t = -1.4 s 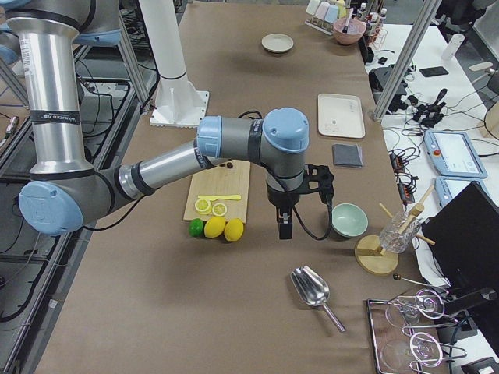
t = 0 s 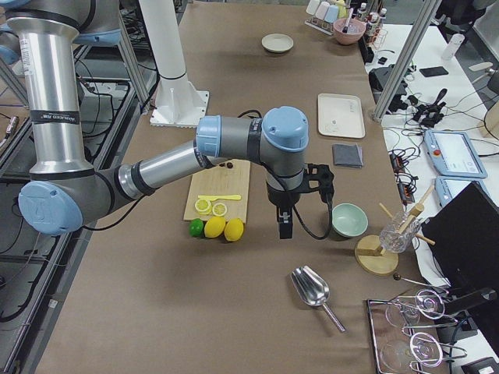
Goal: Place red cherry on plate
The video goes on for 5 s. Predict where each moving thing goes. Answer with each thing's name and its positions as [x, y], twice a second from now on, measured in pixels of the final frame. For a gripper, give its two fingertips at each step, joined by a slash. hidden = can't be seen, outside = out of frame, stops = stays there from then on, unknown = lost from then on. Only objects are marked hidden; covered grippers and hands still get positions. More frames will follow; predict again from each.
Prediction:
robot's left gripper: outside [289, 10]/[287, 14] [288, 23]/[285, 26] [284, 30]/[281, 34] [281, 31]/[277, 34] [278, 32]/[274, 35] [277, 34]/[274, 37] [275, 37]/[274, 39] [274, 38]/[274, 39] [276, 33]/[276, 33] [284, 22]/[284, 22]
robot's right gripper: [282, 207]/[284, 236] [280, 205]/[283, 235] [276, 205]/[278, 235] [271, 209]/[273, 239] [264, 213]/[264, 242] [260, 213]/[259, 243] [254, 213]/[253, 243] [252, 213]/[251, 243] [252, 212]/[251, 241] [250, 208]/[249, 238] [250, 204]/[249, 234]

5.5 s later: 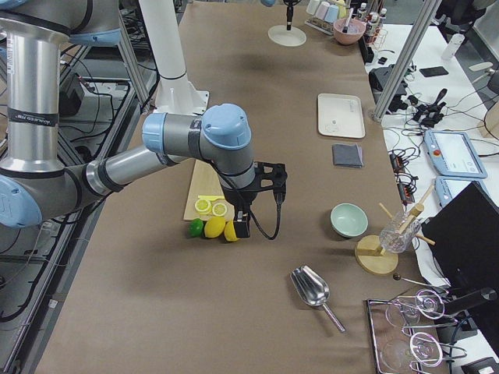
round cream plate: [287, 36] [279, 66] [272, 90] [269, 99] [265, 108] stops
robot's left gripper: [288, 35]/[288, 35] [282, 65]/[282, 65] [272, 83]/[272, 83] [266, 94]/[266, 94] [268, 98]/[268, 98] [273, 91]/[272, 94] [286, 59]/[286, 61] [287, 31]/[285, 33] [291, 8]/[287, 11] outside/[288, 2] outside/[288, 2]
robot's right gripper: [249, 205]/[247, 235] [250, 206]/[248, 236] [248, 206]/[245, 237] [244, 210]/[239, 242] [239, 212]/[233, 244] [238, 212]/[232, 244] [245, 206]/[241, 236] [249, 197]/[248, 226] [253, 176]/[253, 202] [257, 150]/[255, 174] [256, 127]/[253, 147]

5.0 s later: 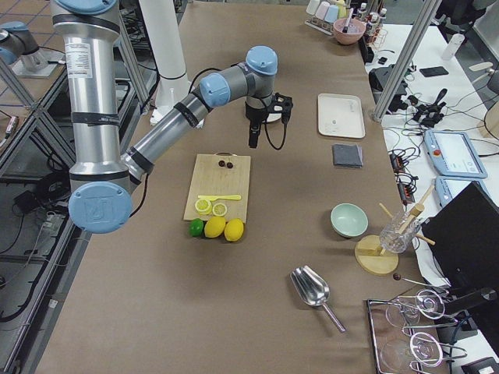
pair of dark red cherries: [225, 164] [225, 164] [225, 164] [225, 164] [225, 164] [226, 163] [226, 159] [228, 152] [244, 127] [259, 112] [275, 97]
robot's right gripper: [255, 126]/[252, 146] [246, 123]/[243, 141] [237, 138]/[235, 152] [235, 154]/[233, 168] [233, 159]/[231, 172] [232, 160]/[229, 172] [231, 166]/[230, 169] [234, 156]/[233, 160] [252, 127]/[251, 131] [283, 100]/[283, 103] [298, 84]/[299, 86]

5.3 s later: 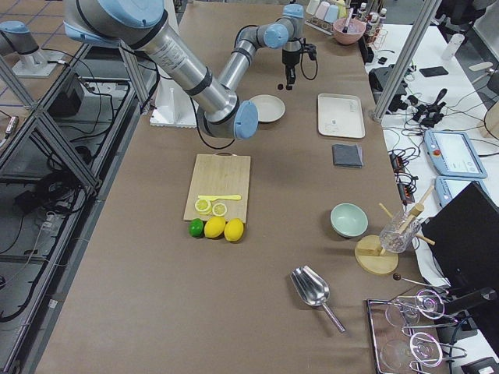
pair of dark red cherries: [285, 87] [273, 95] [262, 102] [259, 107] [263, 109] [265, 111] hidden hidden hidden hidden [265, 111]
robot's left gripper: [294, 2]/[292, 7] [292, 2]/[290, 6] [290, 2]/[288, 6] [287, 3]/[286, 7] [287, 3]/[285, 7] [287, 3]/[285, 7] [285, 3]/[283, 7] [284, 4]/[282, 8] [285, 4]/[282, 7] [285, 5]/[281, 8] [286, 0]/[283, 5]
robot's right gripper: [288, 89]/[289, 91] [265, 98]/[265, 100] [259, 105]/[259, 107] [263, 107]/[264, 109] [267, 107]/[267, 112] [268, 93]/[269, 104] [278, 92]/[280, 106] [289, 139]/[294, 155] [291, 184]/[299, 205] [278, 199]/[287, 223] [277, 201]/[284, 228]

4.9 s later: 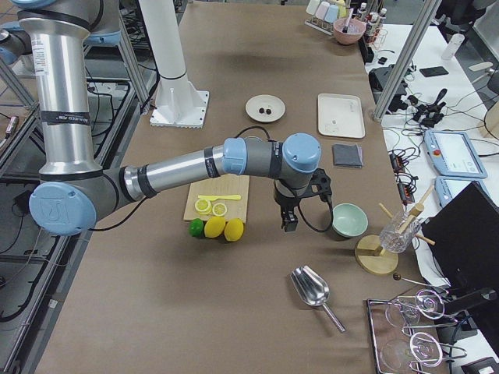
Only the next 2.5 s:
robot's left gripper: [286, 2]/[283, 6] outside/[284, 1] outside outside outside outside
robot's right gripper: [278, 200]/[285, 226] [274, 215]/[281, 242] [265, 232]/[273, 261] [260, 237]/[268, 267] [264, 240]/[273, 269] [269, 230]/[279, 259]

